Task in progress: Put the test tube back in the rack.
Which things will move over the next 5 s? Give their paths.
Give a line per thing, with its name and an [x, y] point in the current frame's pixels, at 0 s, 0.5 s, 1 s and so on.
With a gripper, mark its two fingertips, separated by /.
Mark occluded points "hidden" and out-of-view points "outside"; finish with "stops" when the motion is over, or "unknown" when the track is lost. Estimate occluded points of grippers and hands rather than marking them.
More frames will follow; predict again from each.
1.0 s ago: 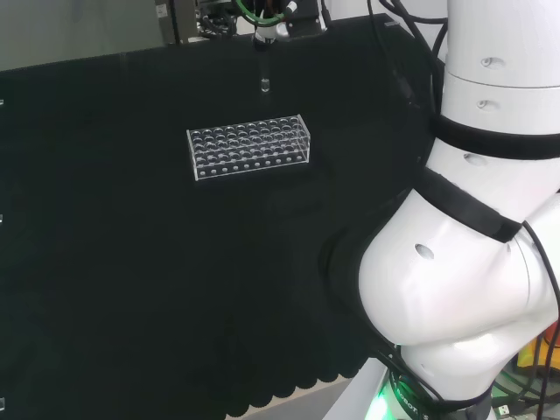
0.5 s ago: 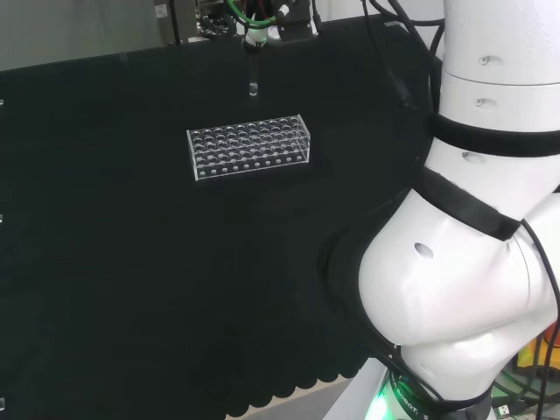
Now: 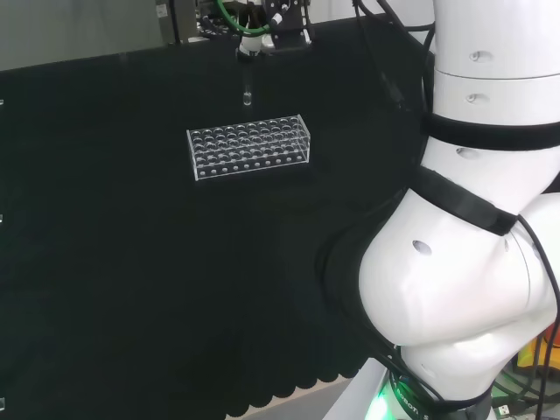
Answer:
clear test tube: [247, 80] [246, 86] [249, 94] [249, 95] [247, 98] [249, 99] [250, 101] [250, 104] [251, 108] [251, 111] [251, 115]
robot gripper: [246, 61]/[245, 55] [245, 66]/[244, 60] [248, 74]/[247, 68] [248, 76]/[247, 70] [246, 78]/[245, 72] [248, 78]/[247, 72] [248, 81]/[247, 75] [248, 84]/[247, 78] [248, 88]/[247, 81] [248, 91]/[247, 85] [248, 94]/[248, 88]

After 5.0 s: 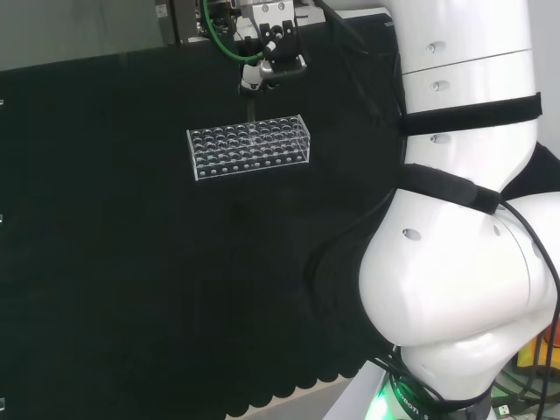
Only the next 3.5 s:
robot gripper: [248, 94]/[248, 88] [249, 100]/[248, 93] [250, 105]/[249, 98] [250, 108]/[249, 102] [250, 104]/[249, 98] [251, 104]/[248, 96] [249, 101]/[243, 89] [242, 97]/[236, 79]

